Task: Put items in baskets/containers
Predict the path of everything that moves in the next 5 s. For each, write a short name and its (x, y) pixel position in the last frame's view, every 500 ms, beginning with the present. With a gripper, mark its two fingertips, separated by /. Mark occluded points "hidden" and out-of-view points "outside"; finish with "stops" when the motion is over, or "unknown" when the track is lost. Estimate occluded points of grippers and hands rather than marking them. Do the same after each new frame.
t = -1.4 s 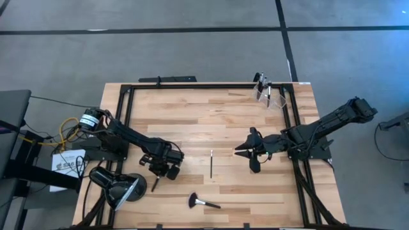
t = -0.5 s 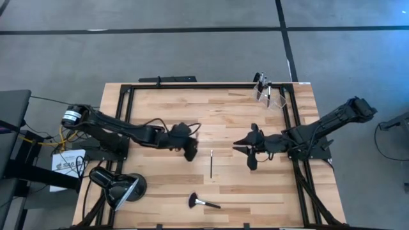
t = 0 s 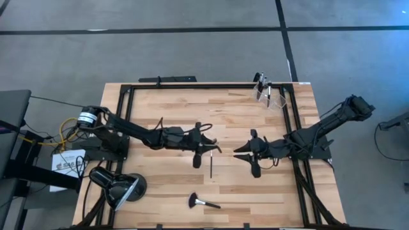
small black makeup brush: (217, 146) (217, 145) (218, 143) (219, 141) (221, 137) (222, 133) (227, 128) (242, 114) (256, 100) (268, 89) (269, 91)
robot's left gripper: (218, 144)/(218, 146) (220, 147)/(220, 149) (220, 139)/(220, 141) (220, 140)/(220, 142) (220, 141)/(220, 143) (221, 137)/(221, 140) (219, 126)/(219, 129) (199, 117)/(201, 125) stops
robot's right gripper: (234, 156)/(234, 152) (226, 152)/(226, 148) (223, 146)/(224, 137) (218, 147)/(218, 139) (217, 144)/(217, 140) (218, 137)/(218, 135) (222, 130)/(223, 129) (241, 107)/(242, 106) (265, 84)/(267, 84) (270, 80)/(272, 80) (269, 84)/(271, 84)

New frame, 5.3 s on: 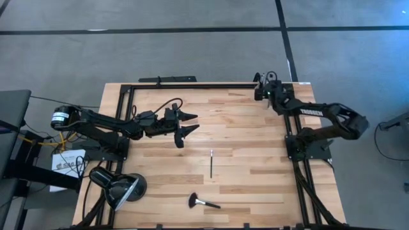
robot's left gripper: (198, 116)/(199, 125) (198, 116)/(199, 125) (198, 116)/(199, 125) (196, 113)/(199, 120) (196, 115)/(198, 121) (190, 119)/(191, 127) (189, 129)/(189, 137) (188, 137)/(188, 146) stops
robot's right gripper: (269, 87)/(271, 87) (268, 88)/(273, 88) (260, 92)/(266, 90) (244, 125)/(247, 122) (231, 145)/(233, 142) (212, 179)/(213, 174) (204, 203)/(204, 194) (202, 202)/(203, 194) (204, 200)/(205, 195) (205, 199)/(205, 195) (210, 196)/(210, 194)

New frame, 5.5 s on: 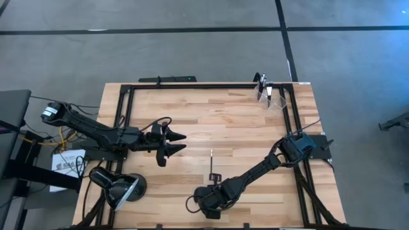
fan makeup brush: (206, 198) (208, 197) (215, 186) (228, 165) (249, 135) (267, 112) (271, 105) (270, 97) (268, 89) (268, 85) (274, 84)
robot's left gripper: (187, 137)/(186, 145) (187, 137)/(186, 145) (187, 137)/(186, 146) (186, 137)/(186, 146) (187, 135)/(187, 143) (187, 125)/(188, 133) (188, 114)/(191, 122) (194, 110)/(198, 116) (195, 108)/(199, 115) (195, 102)/(198, 109) (190, 99)/(192, 107)
robot's right gripper: (211, 198)/(211, 195) (209, 197)/(209, 195) (213, 187)/(213, 186) (230, 167)/(230, 166) (247, 134)/(249, 132) (265, 113)/(266, 112) (270, 106)/(271, 105) (266, 100)/(268, 99) (265, 92)/(266, 91) (264, 83)/(265, 82) (270, 84)/(271, 84)

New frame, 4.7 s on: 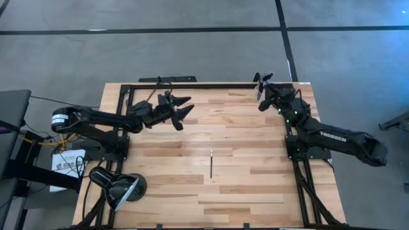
fan makeup brush: (268, 85) (277, 83) (279, 82) (279, 82) (279, 83) (278, 90) (277, 98) stops
robot's right gripper: (265, 85)/(266, 85) (274, 83)/(276, 83) (276, 82)/(277, 82) (276, 83)/(278, 82) (276, 83)/(278, 82) (275, 85)/(278, 85) (274, 87)/(276, 87) (265, 85)/(267, 84) (273, 86)/(276, 85) (265, 98)/(268, 97) (263, 100)/(268, 97)

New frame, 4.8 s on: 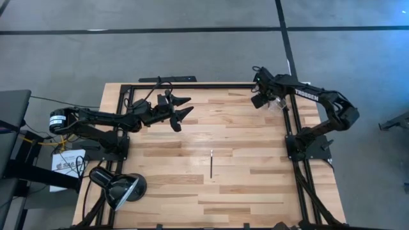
small black makeup brush: (269, 96) hidden hidden hidden hidden hidden hidden (238, 107) stops
clear acrylic brush holder: (270, 98) (269, 99) (265, 101) (253, 107) (244, 111) (240, 113) stops
robot's right gripper: (264, 99)/(268, 96) (263, 103)/(266, 101) (259, 101)/(259, 101) (239, 108)/(239, 108) (235, 116)/(235, 116) (233, 106)/(236, 102) (261, 91)/(265, 89) (266, 98)/(273, 95) (266, 100)/(272, 97) (266, 99)/(272, 95) (270, 104)/(276, 100)

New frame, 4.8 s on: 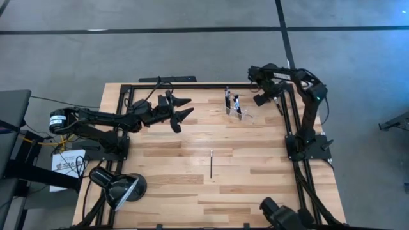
fan makeup brush: (276, 102) (276, 101) (276, 101) (275, 101) (270, 101) (264, 102) (263, 102) (263, 102) (263, 103) (259, 96) (250, 86)
robot's right gripper: (271, 102)/(278, 99) (269, 103)/(275, 100) (271, 100)/(276, 98) (268, 102)/(273, 100) (258, 103)/(263, 100) (251, 100)/(255, 97) (261, 102)/(265, 97) (262, 106)/(266, 100) (262, 106)/(263, 105) (257, 97)/(258, 96) (241, 83)/(242, 82)

